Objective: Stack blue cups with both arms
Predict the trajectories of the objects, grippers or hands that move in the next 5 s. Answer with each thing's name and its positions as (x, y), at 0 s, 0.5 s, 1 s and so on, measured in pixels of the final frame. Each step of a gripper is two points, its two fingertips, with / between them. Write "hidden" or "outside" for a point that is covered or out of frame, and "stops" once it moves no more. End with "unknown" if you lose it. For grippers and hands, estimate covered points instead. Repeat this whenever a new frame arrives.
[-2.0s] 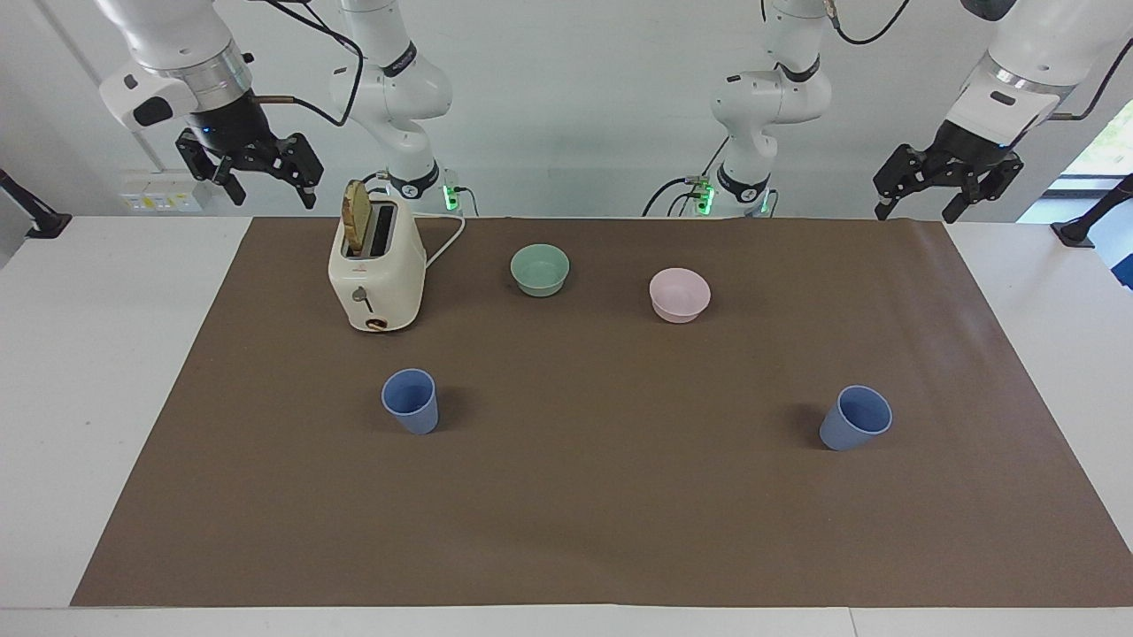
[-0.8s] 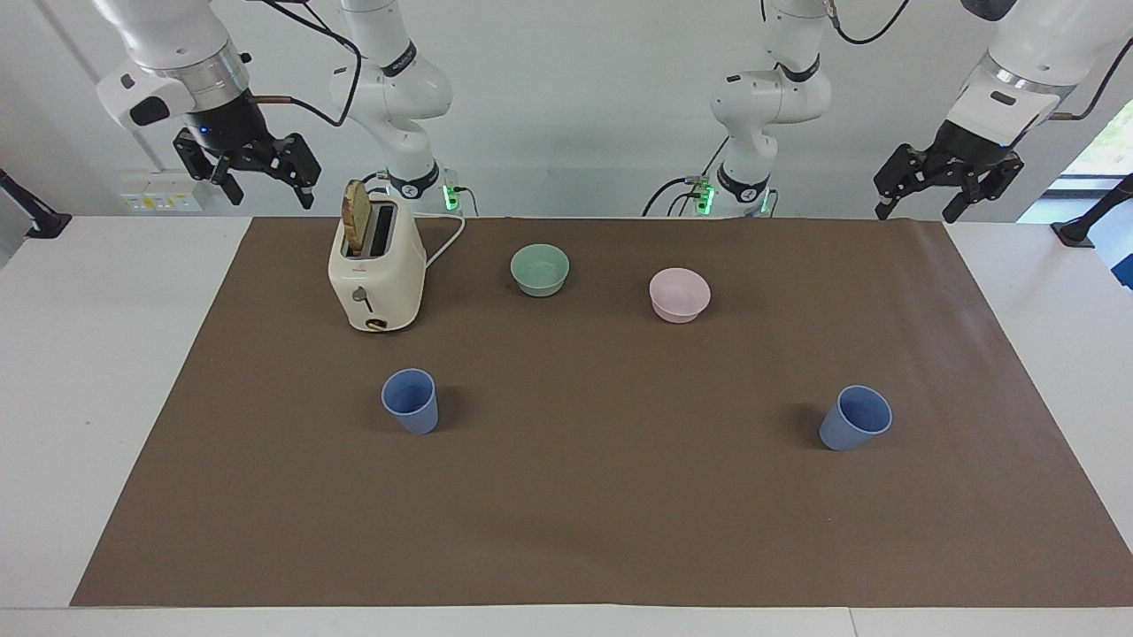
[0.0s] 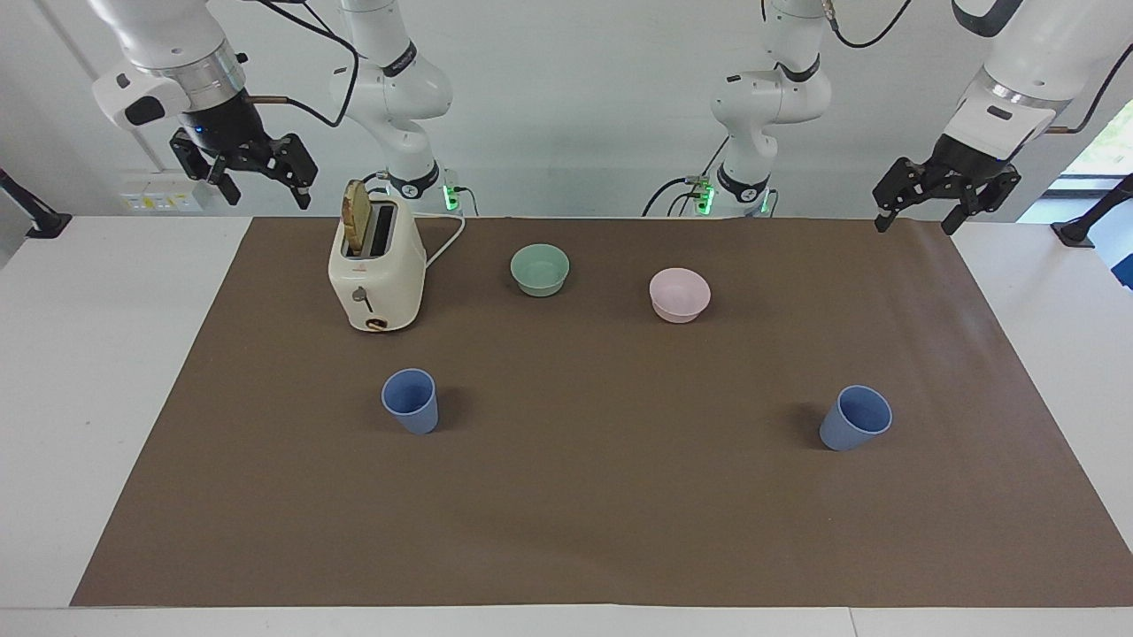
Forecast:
blue cup: (855, 418) (855, 418) (855, 418) (855, 418) (855, 418) (855, 418) (852, 413) (852, 408) (769, 380) (656, 359) (622, 388)
robot's left gripper: (885, 228)/(947, 230) (895, 269)/(956, 268) (921, 331)/(977, 327) (918, 378)/(971, 372) (888, 399)/(934, 388) (871, 405)/(914, 393) (873, 405)/(879, 404) (876, 402)/(879, 402) (797, 370)/(799, 369) (671, 349)/(673, 348) (639, 378)/(642, 377)

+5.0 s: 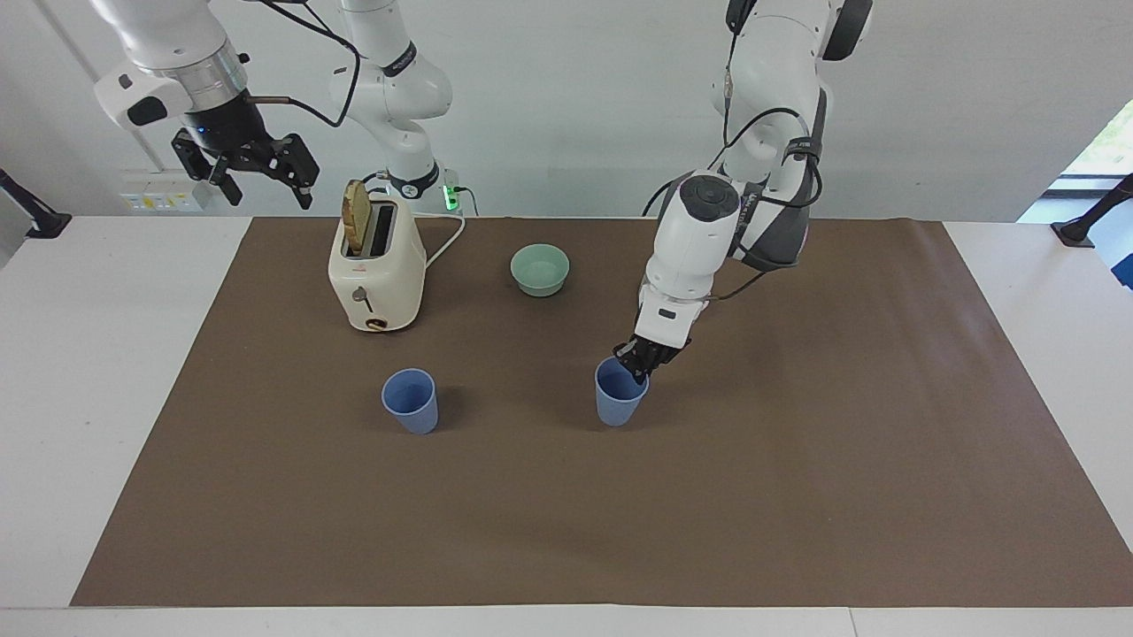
blue cup: (411, 400) (411, 400) (411, 400) (411, 400) (411, 400) (411, 400) (411, 400) (411, 400) (411, 400) (415, 399) (475, 369)
robot's left gripper: (639, 381)/(641, 380) (639, 387)/(642, 387) (630, 385)/(634, 384) (615, 386)/(654, 373) (678, 356)/(730, 344) (789, 303)/(850, 300) (855, 242)/(920, 243) (850, 225)/(915, 228) (850, 214)/(915, 216) stops
robot's right gripper: (240, 200)/(305, 205) (240, 200)/(305, 205) (240, 200)/(305, 205) (240, 202)/(306, 206) (237, 208)/(304, 212) (254, 278)/(319, 280) (308, 374)/(368, 373) (341, 395)/(397, 392) (363, 396)/(400, 394) (386, 393)/(388, 393) (441, 360)/(443, 360)

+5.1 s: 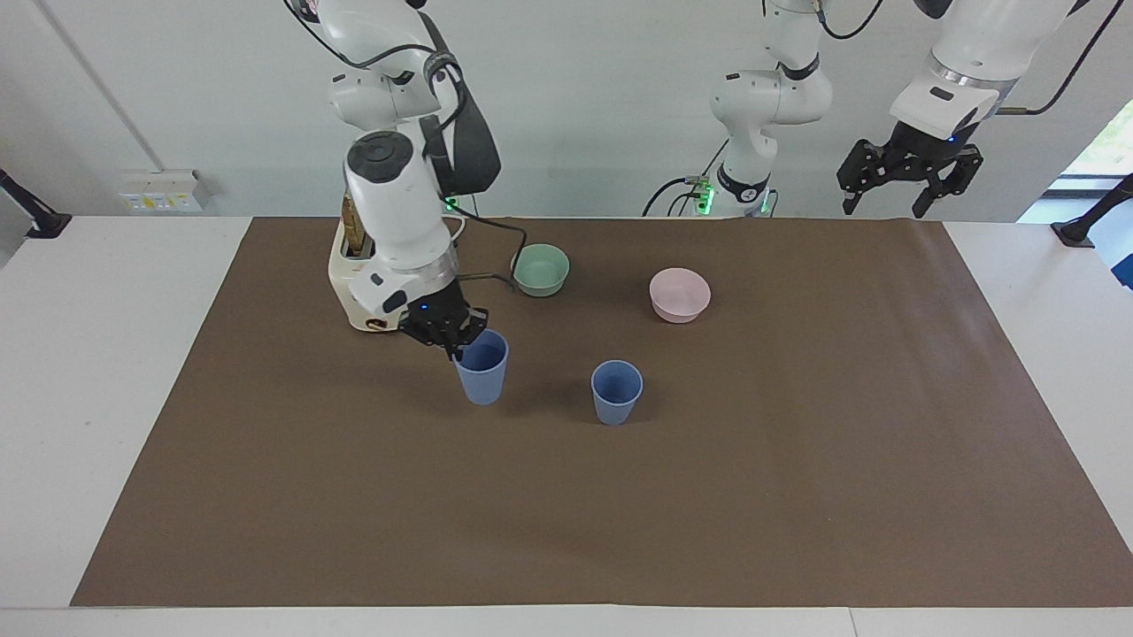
blue cup: (482, 366) (586, 320) (616, 343) (618, 349) (622, 356) (623, 361) (624, 367) (618, 386) stops
robot's right gripper: (455, 357)/(457, 357) (559, 310)/(561, 310) (590, 334)/(592, 334) (592, 339)/(595, 339) (595, 347)/(598, 347) (597, 350)/(600, 350) (597, 351)/(601, 352) (584, 350)/(613, 351) (533, 346)/(586, 351) (355, 293)/(413, 302) (262, 227)/(324, 238)

